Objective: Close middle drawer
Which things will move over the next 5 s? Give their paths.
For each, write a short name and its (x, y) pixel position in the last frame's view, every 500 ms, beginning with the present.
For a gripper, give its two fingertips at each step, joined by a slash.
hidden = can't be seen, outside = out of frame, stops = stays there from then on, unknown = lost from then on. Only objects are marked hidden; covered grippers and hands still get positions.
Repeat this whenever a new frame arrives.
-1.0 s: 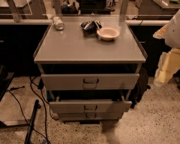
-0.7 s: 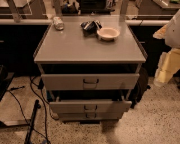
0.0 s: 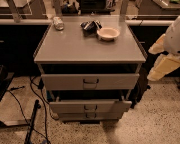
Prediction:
white robot gripper with yellow fingers: (150, 51)/(149, 78) (142, 72)/(141, 81) (137, 84)/(137, 87) (138, 87)/(138, 90) (135, 100)/(135, 103) (133, 109)/(132, 112) (130, 110)/(130, 112) (128, 110)/(127, 112) (123, 111)/(123, 113) (121, 113)/(121, 115) (118, 113)/(118, 116)

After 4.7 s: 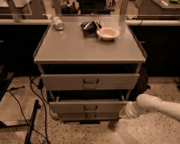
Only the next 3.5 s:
gray drawer with black handle: (91, 104) (91, 104) (91, 104) (91, 103) (91, 101) stops
white robot gripper with yellow fingers: (120, 114)/(120, 116) (117, 113)/(117, 115) (114, 111)/(114, 113) (112, 108)/(112, 110) (110, 104)/(111, 106) (111, 105)/(111, 107) (111, 106)/(111, 108) (111, 107)/(111, 109)

